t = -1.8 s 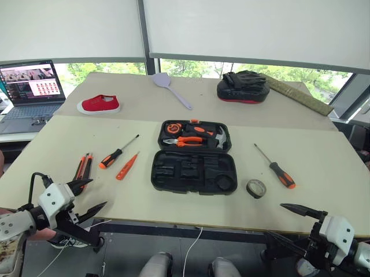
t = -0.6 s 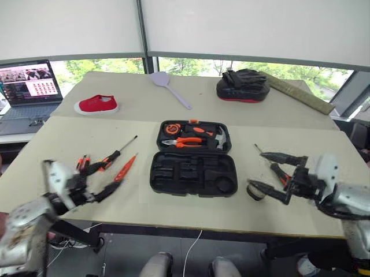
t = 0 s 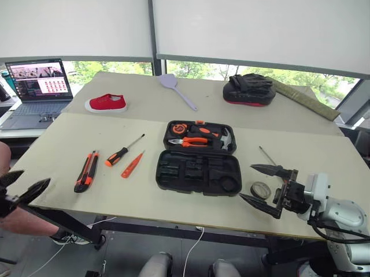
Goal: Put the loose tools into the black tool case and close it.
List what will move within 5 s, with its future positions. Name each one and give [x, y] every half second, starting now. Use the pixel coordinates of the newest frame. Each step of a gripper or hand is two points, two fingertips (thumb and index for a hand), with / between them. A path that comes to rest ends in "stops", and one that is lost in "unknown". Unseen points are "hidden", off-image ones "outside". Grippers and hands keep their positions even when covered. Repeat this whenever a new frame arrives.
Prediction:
black and orange screwdriver: [120, 155] [109, 158] [131, 139] [158, 139] [179, 156] [180, 157] stops
black and orange screwdriver: [284, 174] [276, 171] [280, 173] stops
orange voltage tester pen: [132, 166] [123, 169] [127, 167] [128, 166] [127, 166] [129, 166] [129, 166] hidden [128, 167] stops
orange and black utility knife: [87, 172] [74, 179] [79, 176] stops
black tool case: [199, 159] [191, 160] [195, 159] stops
left gripper: [24, 171]/[51, 178] [108, 157]/[112, 159] [127, 139]/[131, 144] [153, 137]/[154, 144] [173, 153]/[173, 158] [183, 153]/[183, 157] [190, 153]/[191, 156] [188, 155]/[190, 158] [165, 164]/[169, 180] [152, 171]/[157, 198] [158, 172]/[163, 201]
right gripper: [250, 166]/[239, 194] [247, 160]/[235, 189] [253, 155]/[240, 182] [257, 153]/[244, 178] [256, 158]/[244, 182] [251, 164]/[239, 189] [249, 167]/[238, 191] [259, 168]/[244, 190] [311, 197]/[288, 210] [324, 203]/[300, 209] [292, 179]/[277, 186]

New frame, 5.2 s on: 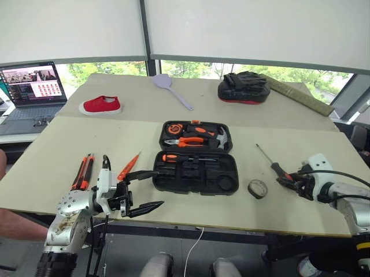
black and orange screwdriver: [180, 159] [175, 158] [176, 158] [174, 158] [172, 158] [172, 159] [172, 158] [175, 157] [172, 159] [176, 158] [176, 158]
black and orange screwdriver: [280, 171] [251, 129] [210, 163] [204, 162] [202, 165] [202, 165] [202, 165] [205, 164] [202, 165] [206, 165] [206, 165]
orange voltage tester pen: [128, 167] [121, 169] [124, 168] [120, 169] [119, 169] [119, 170] [119, 170] [123, 168] [118, 170] [122, 165] [173, 164]
orange and black utility knife: [82, 175] [75, 179] [76, 177] [73, 179] [71, 180] [71, 181] [71, 179] [76, 177] [69, 181] [74, 178] hidden
roll of black tape: [257, 189] [250, 185] [254, 188] [251, 186] [249, 185] [248, 185] [249, 186] [251, 186] [250, 187] [254, 188] [253, 187]
black tool case: [195, 159] [188, 159] [191, 159] [188, 158] [187, 158] [186, 159] [187, 158] [190, 158] [186, 159] [190, 158] [191, 158]
left gripper: [159, 173]/[164, 202] [154, 163]/[164, 186] [153, 163]/[167, 182] [157, 163]/[169, 185] [156, 164]/[169, 184] [156, 164]/[168, 183] [111, 162]/[131, 177] [63, 181]/[86, 188] [116, 171]/[129, 171] [120, 165]/[125, 168] [163, 159]/[164, 167]
right gripper: [287, 174]/[276, 179] [261, 130]/[254, 140] [219, 160]/[218, 167] [211, 154]/[210, 163] [203, 142]/[202, 153] [189, 158]/[190, 162] [199, 152]/[197, 163] [232, 166]/[227, 195] [221, 143]/[214, 175] [224, 146]/[218, 178] [250, 152]/[242, 181]
human hand: outside outside outside outside outside [364, 150]/[363, 159] [367, 113]/[362, 117] outside outside outside outside

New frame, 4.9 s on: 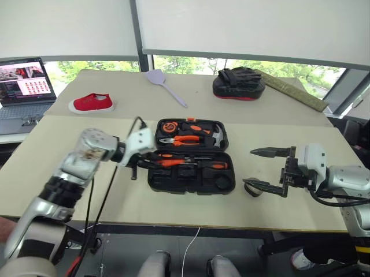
orange voltage tester pen: [172, 163] [176, 167] [171, 167] [170, 166] [169, 167] [168, 168] [166, 168] [169, 168] stops
orange and black utility knife: hidden [73, 177] [71, 178] [72, 177] [73, 177] [71, 179] [69, 181] [73, 178] [71, 178] [107, 159] [166, 175]
roll of black tape: [254, 188] [252, 186] [250, 185] [250, 185] [250, 185] [248, 185] [246, 184] [249, 185] [248, 185] [253, 187] [251, 186]
left gripper: [162, 158]/[163, 166] [169, 165]/[169, 170] [164, 164]/[164, 171] [170, 156]/[171, 160] [171, 162]/[172, 164] [123, 174]/[134, 176] [43, 190]/[72, 193] [32, 188]/[62, 185] [58, 183]/[80, 179] [103, 159]/[114, 166] [159, 172]/[161, 182]
right gripper: [250, 152]/[242, 180] [253, 155]/[243, 184] [252, 155]/[241, 183] [249, 156]/[239, 184] [247, 156]/[238, 184] [240, 160]/[232, 190] [229, 166]/[222, 198] [228, 158]/[221, 190] [228, 150]/[220, 181] [240, 147]/[231, 177] [255, 159]/[247, 189]

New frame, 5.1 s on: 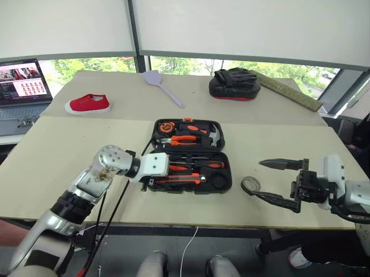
roll of black tape: [250, 185] [251, 186] [251, 186] [251, 186] [251, 187] [250, 187] [247, 185] [253, 188] [254, 186] [241, 183] [220, 180]
left gripper: [171, 176]/[171, 187] [173, 175]/[173, 184] [177, 174]/[177, 179] [181, 173]/[182, 176] [177, 172]/[179, 177] [164, 168]/[169, 181] [150, 177]/[155, 206] [159, 179]/[163, 209] [160, 180]/[166, 210] [160, 179]/[166, 209] [159, 176]/[165, 206]
right gripper: [258, 163]/[251, 192] [260, 167]/[252, 196] [260, 165]/[250, 192] [257, 165]/[246, 190] [264, 171]/[250, 194] [282, 184]/[265, 205] [289, 197]/[273, 216] [254, 183]/[244, 201] [253, 182]/[244, 195] [240, 183]/[233, 193] [220, 180]/[215, 192]

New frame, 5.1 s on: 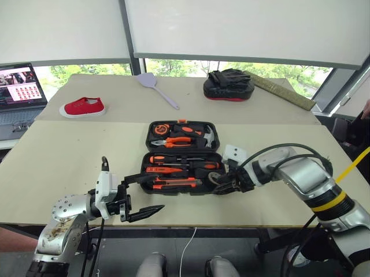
black and orange screwdriver: [168, 159] [168, 159] [168, 161] [172, 166] [180, 175] [184, 178] [183, 178] [182, 178] [182, 177] [181, 175] hidden
black and orange screwdriver: [198, 165] [198, 165] [199, 166] [203, 171] [212, 182] [216, 187] [215, 187] [215, 187] [214, 186] [212, 182] hidden
orange voltage tester pen: [164, 170] [164, 170] [165, 171] [169, 178] [176, 187] [179, 190] [178, 190] [178, 190] [177, 189] [176, 186] hidden
orange and black utility knife: [174, 183] [174, 183] [175, 185] [179, 191] [186, 203] [188, 207] [188, 207] [188, 207] [187, 205] [186, 202] hidden
roll of black tape: [216, 179] [214, 181] [216, 182] [222, 188] [231, 202] [234, 209] [234, 209] [234, 208] [232, 207] [231, 203] hidden
black tool case: [183, 159] [183, 159] [184, 160] [188, 165] [197, 175] [200, 180] [199, 181] [199, 180] [198, 179] [197, 169] [198, 171]
left gripper: [158, 175]/[165, 205] [137, 150]/[150, 170] [134, 148]/[141, 154] [151, 159]/[151, 163] [159, 166]/[158, 171] [159, 165]/[160, 172] [153, 156]/[158, 163] [161, 154]/[162, 158] [165, 153]/[165, 156] [158, 150]/[159, 153] [156, 151]/[157, 154]
right gripper: [216, 179]/[212, 192] [227, 153]/[221, 171] [226, 149]/[221, 159] [221, 157]/[220, 160] [231, 168]/[230, 171] [238, 173]/[237, 176] [236, 164]/[235, 167] [232, 157]/[232, 161] [233, 154]/[233, 158] [237, 151]/[236, 155] [238, 167]/[238, 170]

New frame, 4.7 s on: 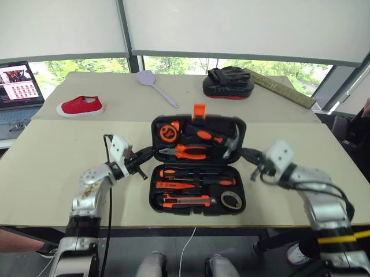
black tool case: [198, 163] [198, 176] [199, 188] [195, 181] [190, 171] [188, 171] [189, 173] [187, 173] [188, 173] [186, 174] [182, 173]
left gripper: [153, 148]/[155, 152] [157, 153]/[159, 156] [161, 158]/[162, 160] [159, 162]/[159, 165] [170, 166]/[170, 169] [197, 168]/[198, 170] [198, 168]/[198, 171] [198, 167]/[198, 169] [199, 168]/[199, 170] [197, 168]/[197, 170] [195, 168]/[196, 170]
right gripper: [239, 149]/[239, 152] [238, 179]/[237, 182] [236, 209]/[235, 212] [228, 196]/[227, 199] [227, 176]/[226, 179] [235, 175]/[235, 177] [211, 188]/[210, 190] [208, 187]/[208, 190] [211, 187]/[210, 190] [209, 186]/[208, 188] [204, 184]/[203, 187]
human hand: [366, 114]/[362, 117] [365, 114]/[359, 118] [363, 115]/[357, 119] [362, 115]/[355, 119] [361, 114]/[354, 118] [360, 113]/[351, 117] [360, 118]/[351, 122] [358, 117]/[349, 121] [359, 117]/[350, 121] [355, 116]/[346, 120] [350, 113]/[341, 117]

